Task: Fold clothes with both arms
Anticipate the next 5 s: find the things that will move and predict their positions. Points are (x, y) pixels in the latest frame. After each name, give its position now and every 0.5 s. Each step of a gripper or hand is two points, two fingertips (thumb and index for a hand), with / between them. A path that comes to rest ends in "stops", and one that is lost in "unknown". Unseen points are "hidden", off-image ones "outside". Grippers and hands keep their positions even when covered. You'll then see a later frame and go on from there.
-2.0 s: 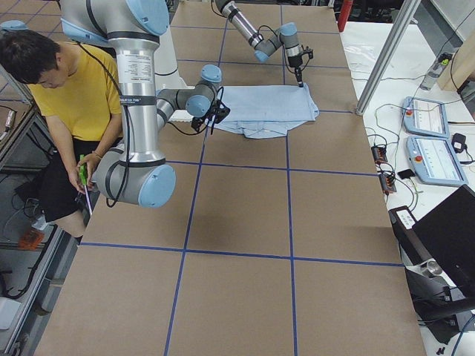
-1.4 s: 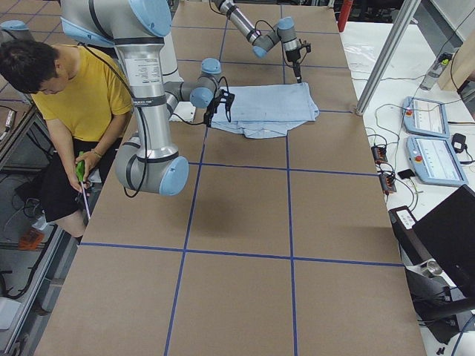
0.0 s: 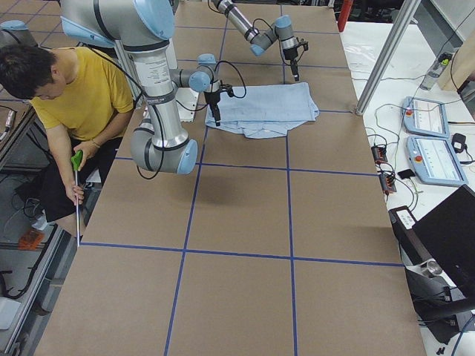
hand on the left: (81, 197)/(79, 205) (81, 196)/(79, 203) (80, 194)/(79, 201) (80, 192)/(79, 200) (81, 191)/(80, 198) (82, 190)/(81, 197) (82, 188)/(82, 195) (82, 184)/(81, 191) (81, 179)/(80, 187) stops
hand on the right: (74, 150)/(78, 170) (74, 152)/(78, 171) (73, 154)/(78, 173) (73, 156)/(79, 174) (73, 158)/(80, 175) (74, 161)/(82, 175) (75, 164)/(83, 176) (76, 166)/(83, 178) (76, 168)/(84, 181) (76, 170)/(83, 182) (75, 173)/(83, 184)
robot's left gripper: (298, 79)/(297, 82) (298, 79)/(297, 82) (298, 79)/(297, 82) (298, 79)/(297, 82) (298, 79)/(297, 82) (297, 78)/(297, 80) (296, 76)/(295, 79) (295, 75)/(295, 78) (295, 75)/(295, 77) (294, 73)/(293, 76) (283, 69)/(283, 70)
robot's right gripper: (215, 118)/(218, 126) (218, 121)/(221, 129) (218, 131)/(221, 138) (214, 128)/(214, 137) (216, 116)/(208, 126) (219, 111)/(205, 120) (221, 114)/(207, 120) (219, 118)/(205, 123) (217, 119)/(204, 124) (212, 122)/(211, 122) (214, 119)/(214, 119)

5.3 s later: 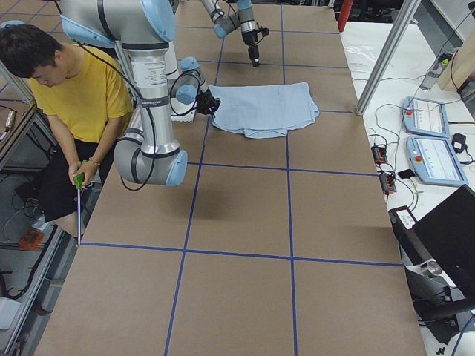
light blue shirt: (263, 109) (263, 109) (263, 109) (263, 109) (263, 109) (263, 108) (271, 109) (277, 109) (280, 110) (284, 110) (285, 110)
robot's left gripper: (257, 68)/(259, 68) (225, 74)/(230, 74) (208, 83)/(213, 85) (209, 86)/(213, 88) (210, 88)/(213, 89) (211, 87)/(211, 87) (215, 73)/(216, 73) (248, 69)/(248, 69) (278, 73)/(278, 73) (295, 78)/(295, 78) (301, 82)/(301, 82)
robot's right gripper: (214, 118)/(214, 118) (214, 118)/(214, 118) (213, 118)/(213, 119) (213, 119)/(213, 119) (213, 119)/(213, 119) (213, 117)/(213, 118) (225, 104)/(224, 104) (250, 97)/(250, 98) (284, 104)/(284, 104) (304, 111)/(304, 111) (310, 118)/(310, 119)

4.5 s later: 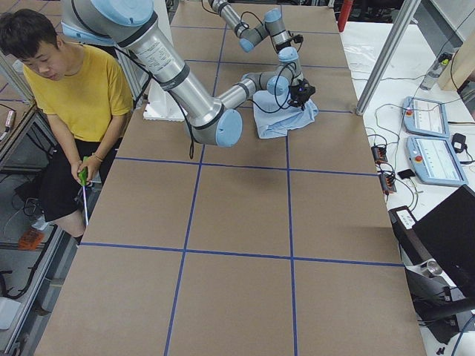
robot's left gripper: (295, 78)/(295, 78) (301, 82)/(301, 82) (302, 82)/(302, 82) (304, 79)/(305, 80) (310, 60)/(312, 63) (319, 26)/(317, 32) (319, 2)/(314, 9) outside outside outside outside
robot's right gripper: (304, 110)/(304, 111) (310, 118)/(310, 119) (313, 117)/(312, 117) (318, 113)/(309, 120) (330, 124)/(318, 137) (335, 163)/(328, 182) (331, 197)/(334, 221) (315, 195)/(320, 219) (307, 192)/(311, 215) (304, 197)/(307, 221) (302, 199)/(304, 223)

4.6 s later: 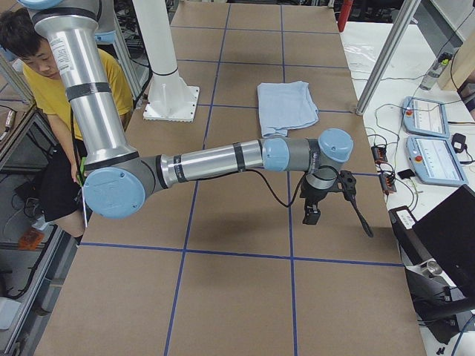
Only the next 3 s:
robot's right gripper: (302, 199)/(305, 222) (300, 198)/(303, 222) (293, 198)/(295, 223) (290, 199)/(293, 224) (293, 196)/(296, 221) stops

